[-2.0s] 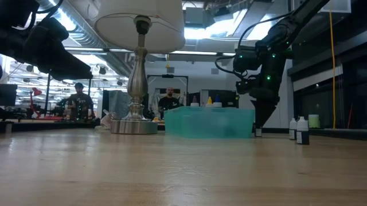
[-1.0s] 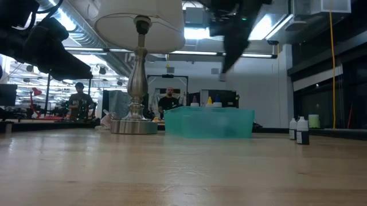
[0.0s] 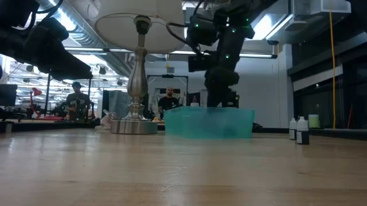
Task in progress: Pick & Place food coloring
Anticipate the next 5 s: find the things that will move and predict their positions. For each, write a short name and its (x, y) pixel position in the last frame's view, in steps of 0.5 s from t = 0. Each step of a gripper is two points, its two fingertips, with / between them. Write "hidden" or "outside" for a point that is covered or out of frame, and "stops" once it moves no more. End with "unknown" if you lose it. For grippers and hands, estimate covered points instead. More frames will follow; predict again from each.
small dark food coloring bottle: (210, 118) (210, 125) stops
small dark food coloring bottle: (294, 129) (294, 129) (294, 129) (294, 129) (294, 129) (294, 129) (294, 129) (294, 129) (292, 122) (289, 109) (252, 86)
robot's right gripper: (209, 113)/(209, 113) (209, 122)/(209, 121) (212, 122)/(212, 121) (213, 113)/(212, 113) (236, 85)/(237, 86) (273, 92)/(276, 94) (280, 107)/(290, 107) (287, 129)/(297, 129) (289, 130)/(295, 130) (291, 124)/(293, 124) (251, 79)/(251, 79)

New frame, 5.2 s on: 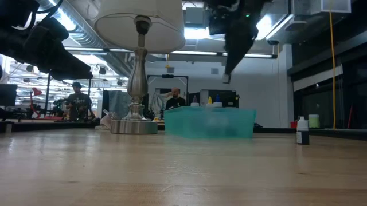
small dark food coloring bottle: (228, 74) (212, 100) (217, 124) (219, 127) stops
small dark food coloring bottle: (303, 131) (303, 131) (303, 131) (303, 131) (303, 131) (303, 131) (303, 131) (303, 131) (303, 131) (293, 126) (249, 104)
robot's right gripper: (227, 75)/(227, 75) (212, 97)/(211, 97) (215, 117)/(214, 117) (217, 125)/(215, 123) (218, 118)/(216, 116) (223, 75)/(224, 77) (255, 71)/(267, 74) (298, 109)/(309, 110) (294, 129)/(305, 130) (298, 130)/(303, 130) (271, 103)/(272, 104)

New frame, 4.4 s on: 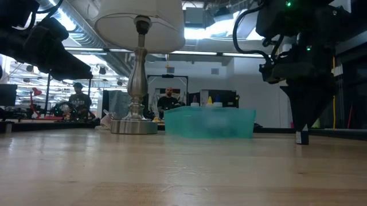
small dark food coloring bottle: (302, 131) (257, 108) (213, 85) (211, 106) (209, 126) (211, 126) (205, 101) (207, 118) (209, 128) stops
robot's right gripper: (297, 130)/(304, 130) (283, 114)/(284, 115) (214, 83)/(215, 83) (204, 112)/(204, 112) (206, 127)/(205, 126) (209, 127)/(207, 126) (203, 99)/(203, 100) (248, 77)/(258, 81) (337, 90)/(333, 93) outside outside

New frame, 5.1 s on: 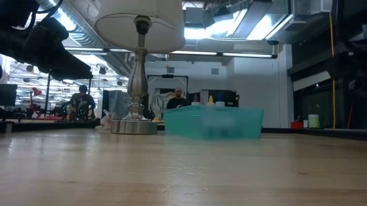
small white-labeled food coloring bottle: hidden hidden hidden hidden (285, 80) (245, 93) (245, 107) (244, 121) (241, 128) stops
robot's right gripper: outside outside outside outside (277, 74)/(275, 74) (242, 100)/(241, 100) (245, 119)/(243, 118) (246, 127)/(243, 126) (241, 114)/(235, 112) (247, 79)/(251, 85) (303, 39)/(318, 52)

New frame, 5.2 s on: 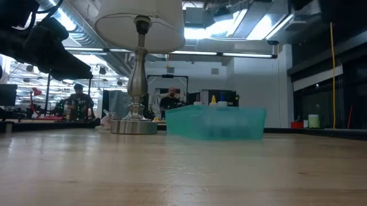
small red food coloring bottle: hidden hidden hidden hidden hidden hidden hidden hidden (282, 69) (268, 83) (245, 106)
robot's right gripper: (328, 24)/(343, 41) outside outside outside outside outside outside outside (320, 57)/(320, 58) (255, 84)/(256, 85) (238, 110)/(239, 111)

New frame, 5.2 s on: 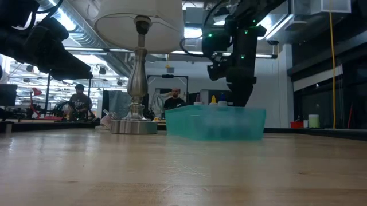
robot's right gripper: (238, 115)/(238, 115) (236, 122)/(237, 122) (238, 107)/(239, 107) (250, 60)/(243, 68) (363, 21)/(304, 49) outside outside outside outside outside (225, 58)/(223, 60)

